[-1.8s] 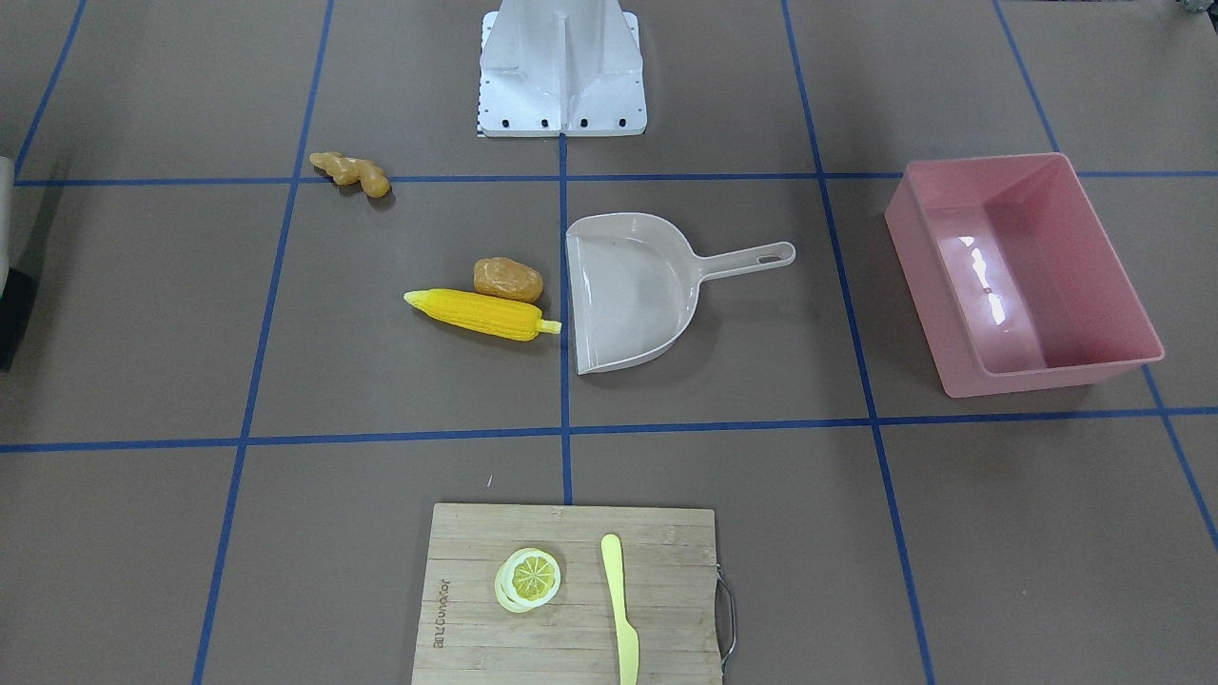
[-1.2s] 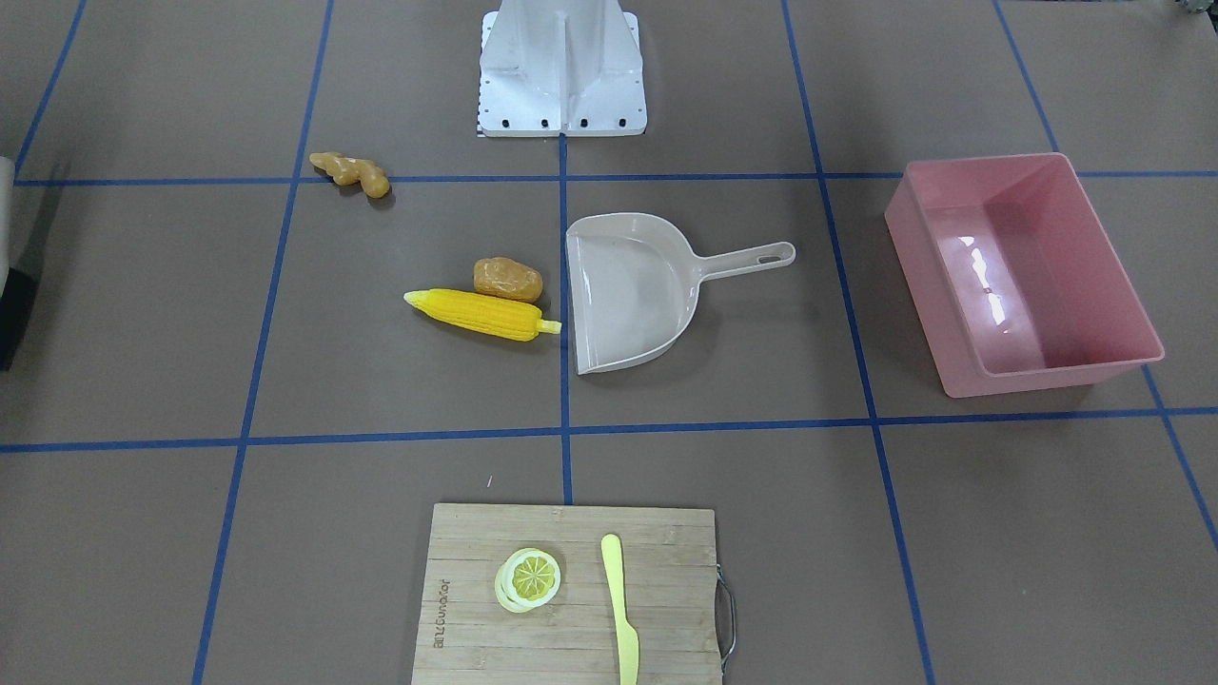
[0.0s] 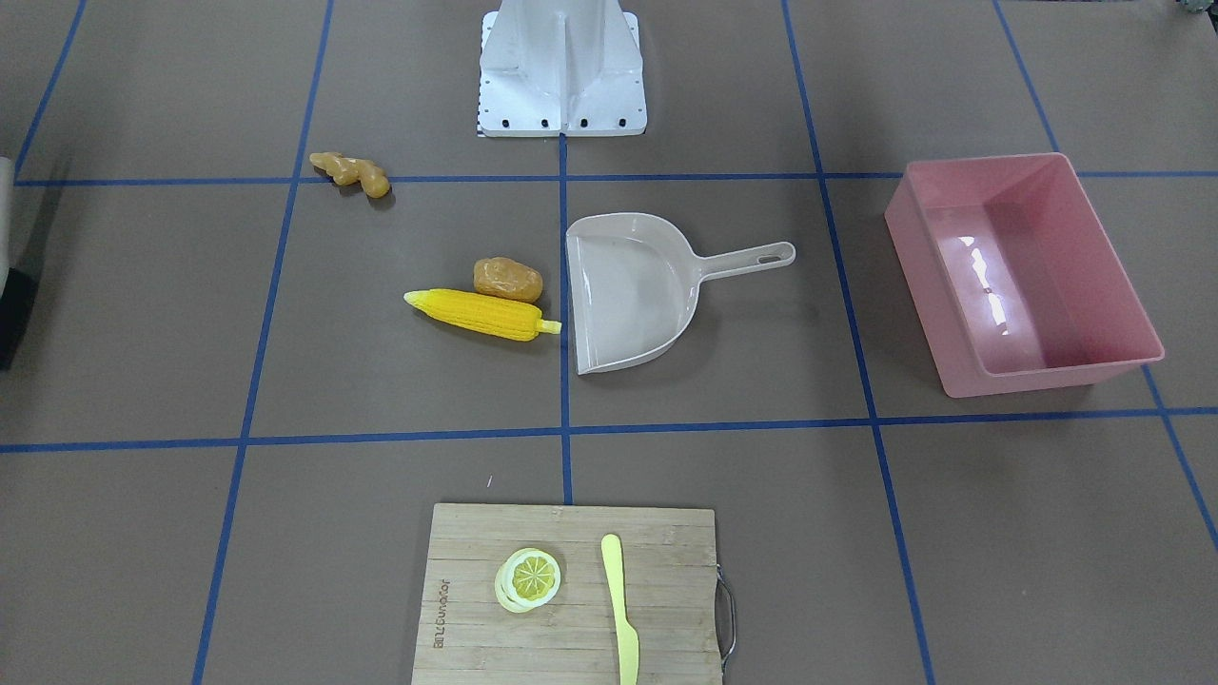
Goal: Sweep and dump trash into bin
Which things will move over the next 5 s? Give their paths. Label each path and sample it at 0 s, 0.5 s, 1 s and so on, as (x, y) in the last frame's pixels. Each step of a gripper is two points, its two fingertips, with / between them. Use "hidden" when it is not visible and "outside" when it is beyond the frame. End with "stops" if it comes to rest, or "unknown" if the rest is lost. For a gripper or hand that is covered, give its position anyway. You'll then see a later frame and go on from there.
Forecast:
robot's left gripper: outside outside outside/(1211, 189) (1126, 289)/(1048, 259) (979, 317)/(907, 271) (926, 324)/(864, 264) (870, 321)/(828, 252) (822, 320)/(796, 254) (769, 302)/(753, 239) (739, 311)/(731, 250) (740, 298)/(730, 235)
robot's right gripper: outside outside outside outside outside outside outside outside (11, 179)/outside (22, 185)/outside (24, 193)/outside

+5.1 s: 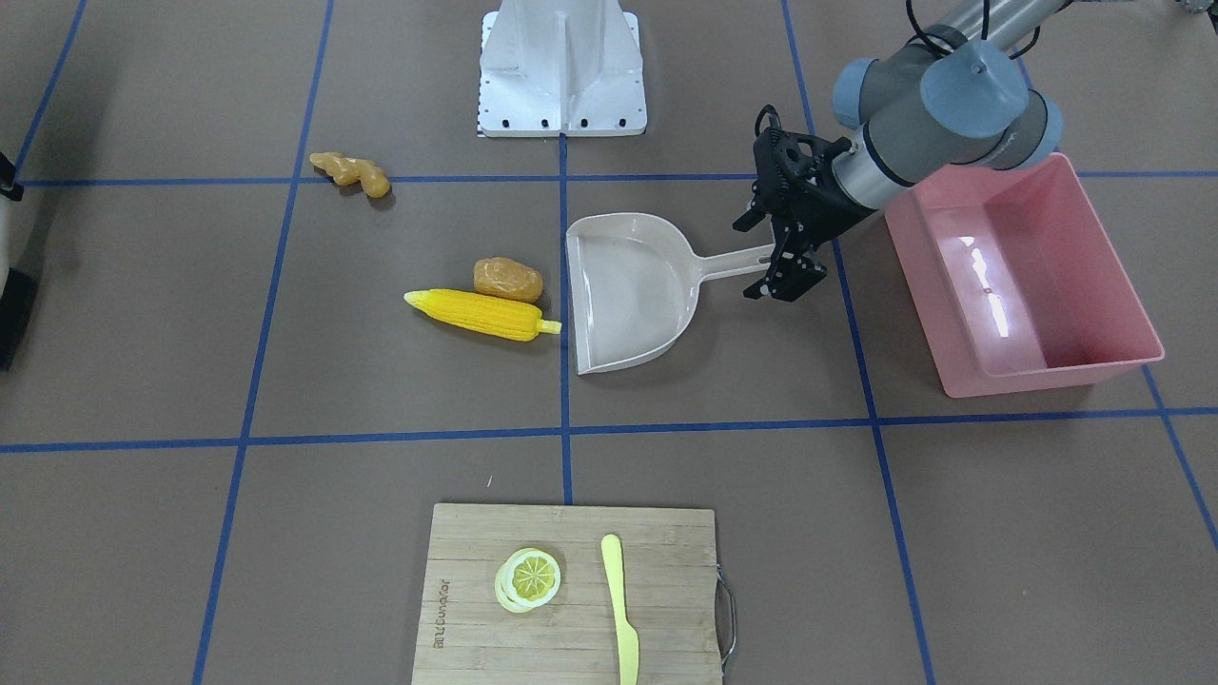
white brush with black bristles: (6, 295) (23, 278) (41, 261) (91, 236) (171, 202) (224, 165) (260, 126) (296, 116) (333, 122) (388, 142) (409, 156)
tan ginger root: (352, 173) (352, 173) (352, 173) (352, 173) (352, 173) (352, 173) (352, 173) (357, 175) (365, 177) (387, 191) (399, 200)
robot's left gripper: (748, 297)/(736, 235) (771, 309)/(757, 250) (738, 303)/(725, 246) (722, 304)/(710, 249) (716, 306)/(705, 251) stops
robot's right gripper: (22, 194)/outside (21, 198)/(2, 198) (59, 173)/(41, 173) (139, 149)/(124, 145) (229, 124)/(214, 119) (285, 68)/(271, 62) (314, 36)/(300, 27) (341, 38)/(327, 29) (385, 51)/(371, 42) (444, 61)/(429, 52) (483, 80)/(469, 71)

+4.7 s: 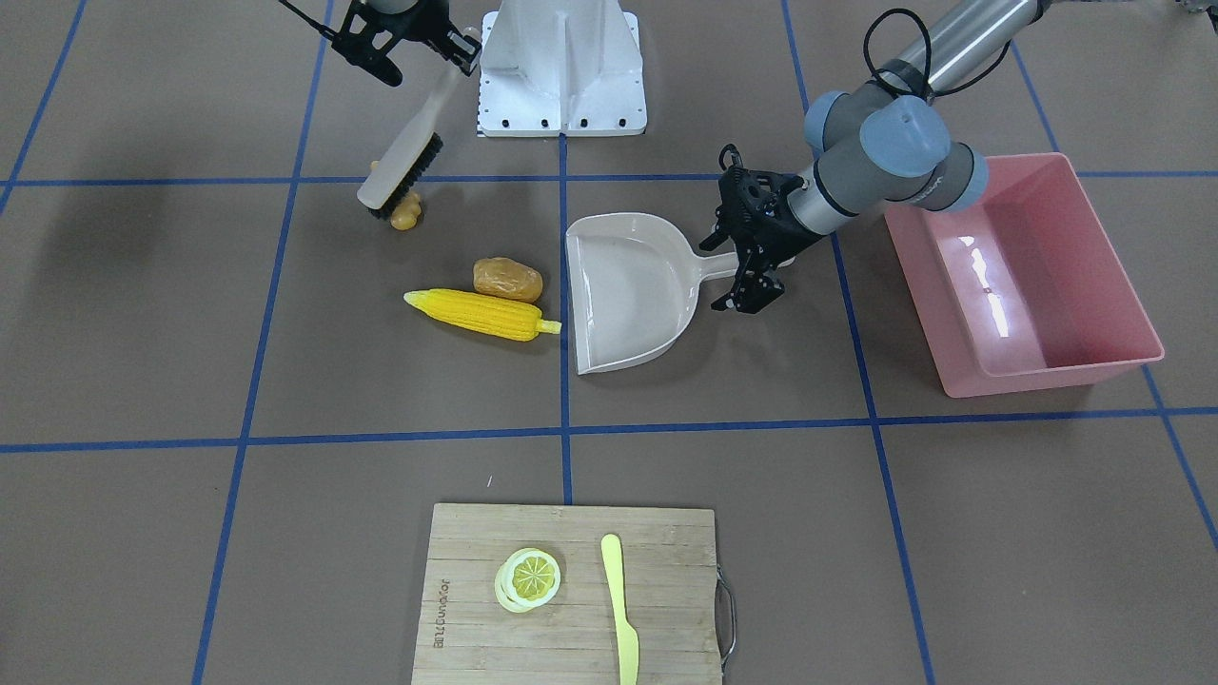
white brush with black bristles: (409, 150) (409, 160) (405, 164) (392, 158) (378, 153) (391, 158) (422, 172) (453, 186) (454, 193) (441, 199) (425, 206)
tan ginger root: (396, 196) (400, 202) (403, 205) (403, 205) (403, 205) (413, 216) (429, 233) (445, 250) (454, 257) stops
robot's right gripper: (466, 68)/(452, 59) (479, 80)/(465, 70) (448, 73)/(434, 62) (410, 74)/(395, 64) (421, 77)/(406, 67) (457, 93)/(442, 83) (494, 104)/(480, 95) (523, 110)/(508, 101) (535, 109)/(520, 100) (456, 111)/(439, 102) (429, 112)/(410, 106)

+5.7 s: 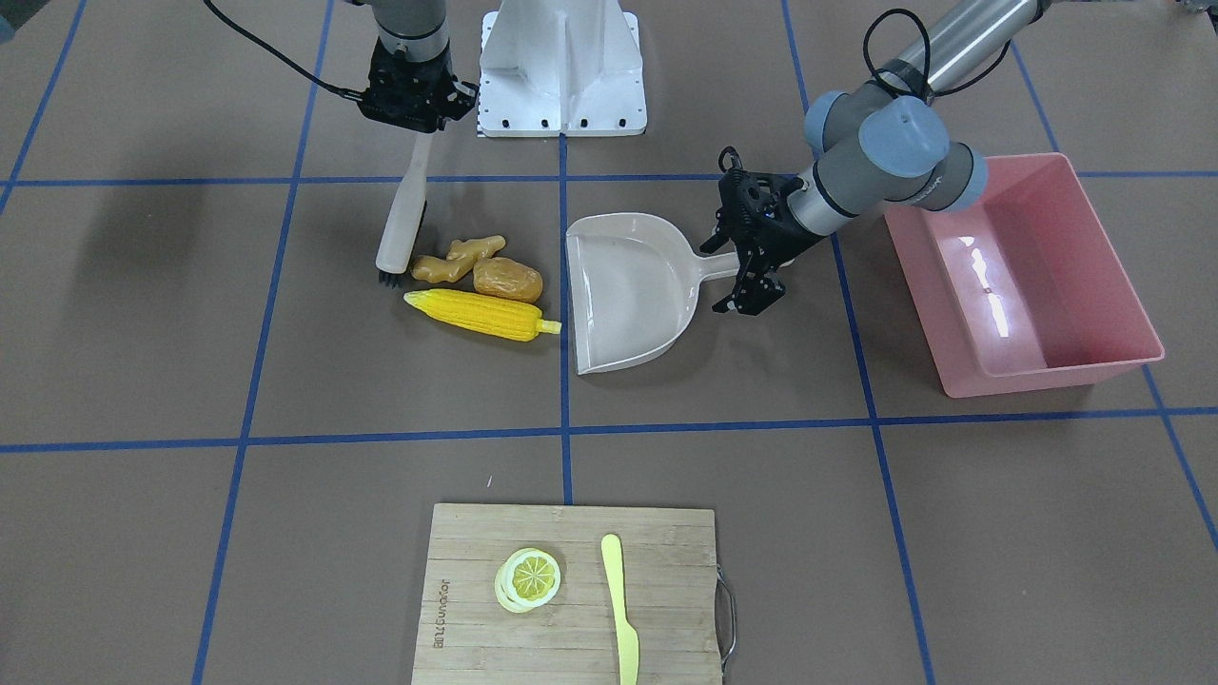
white brush with black bristles: (403, 215) (440, 232) (487, 240) (535, 247) (523, 248) (484, 245) (441, 252) (392, 289) (425, 309) (462, 324) (512, 313)
tan ginger root: (457, 259) (471, 255) (504, 261) (541, 268) (552, 271) stops
brown potato: (508, 280) (513, 278) (545, 288) (579, 299) (595, 304) (602, 306) (607, 308) (608, 308) (614, 304) (619, 300) (621, 297)
yellow corn cob: (481, 314) (487, 317) (491, 328) (495, 339) (497, 342) (497, 342) (497, 342) (499, 343) (517, 344) (538, 344) (568, 345)
robot's right gripper: (440, 124)/(422, 119) (469, 142)/(451, 138) (516, 153)/(498, 149) (570, 158)/(552, 153) (610, 156)/(592, 152) (603, 153)/(584, 147) (480, 142)/(460, 137) (418, 182)/(397, 178) (428, 218)/(408, 216) (481, 224)/(461, 222) (528, 213)/(508, 211)

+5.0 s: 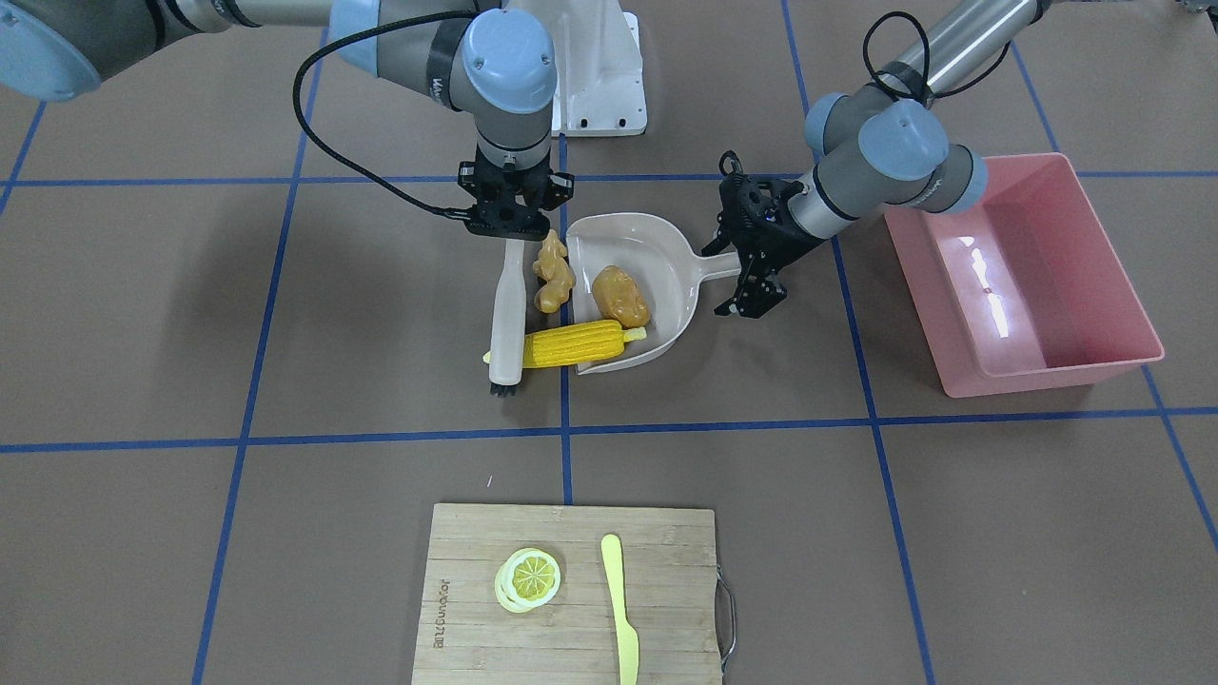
white brush with black bristles: (508, 314) (559, 300) (538, 308) (495, 319) (521, 302) (546, 285) (561, 275) (565, 272) (458, 282) (329, 295) (200, 308)
tan ginger root: (552, 272) (552, 272) (552, 272) (554, 271) (562, 266) (570, 261) (576, 257) stops
brown potato: (620, 297) (623, 298) (623, 298) (621, 296) (624, 293) (627, 289) (631, 283) (638, 274) stops
yellow corn cob: (567, 344) (574, 346) (577, 346) (581, 344) (601, 336) (622, 328) (634, 320) stops
robot's right gripper: (524, 214)/(504, 212) (582, 201)/(562, 198) (582, 196)/(562, 194) (494, 215)/(474, 212) (499, 198)/(480, 197) (554, 187)/(535, 185) (586, 176)/(567, 175) (585, 175)/(566, 173) (514, 161)/(494, 158) (361, 186)/(338, 184) (223, 196)/(199, 193)

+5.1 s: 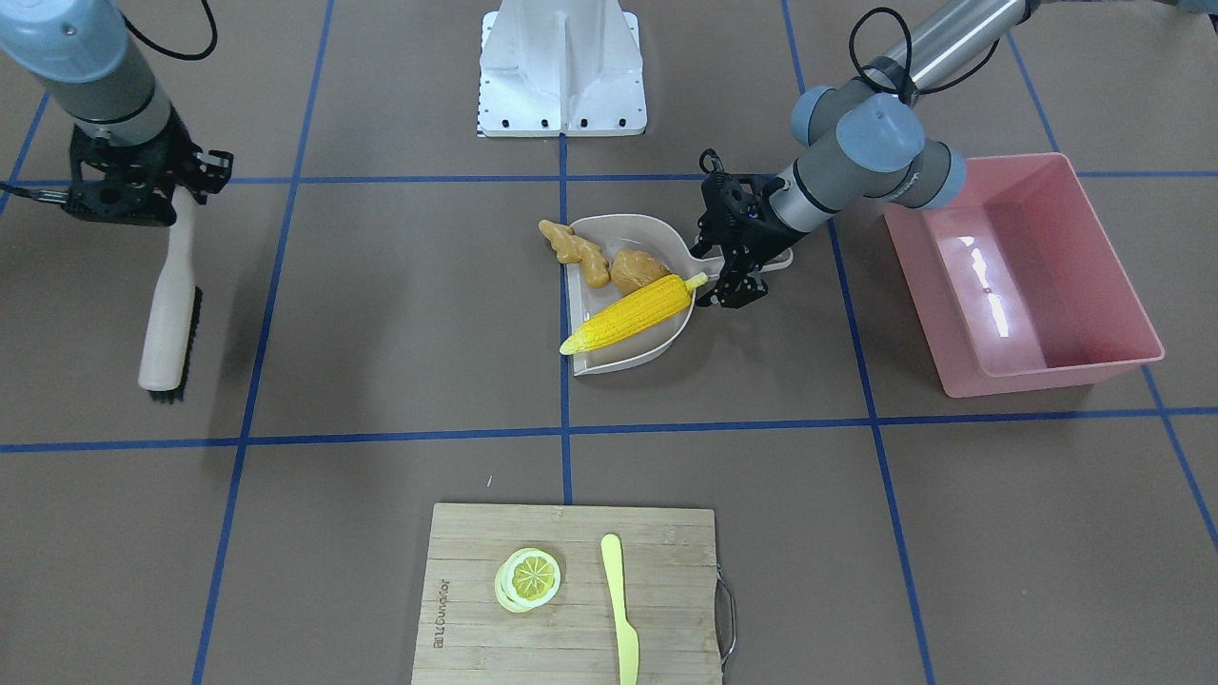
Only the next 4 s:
white brush with black bristles: (173, 310) (87, 306) (6, 303) stops
tan ginger root: (575, 251) (573, 252) (570, 253) (561, 260) (552, 266) stops
robot's right gripper: (194, 198)/(169, 196) (88, 200)/(64, 200) (23, 193)/(1, 193) (10, 203)/outside (10, 201)/outside (17, 199)/outside (24, 195)/outside (22, 199)/outside (10, 202)/outside

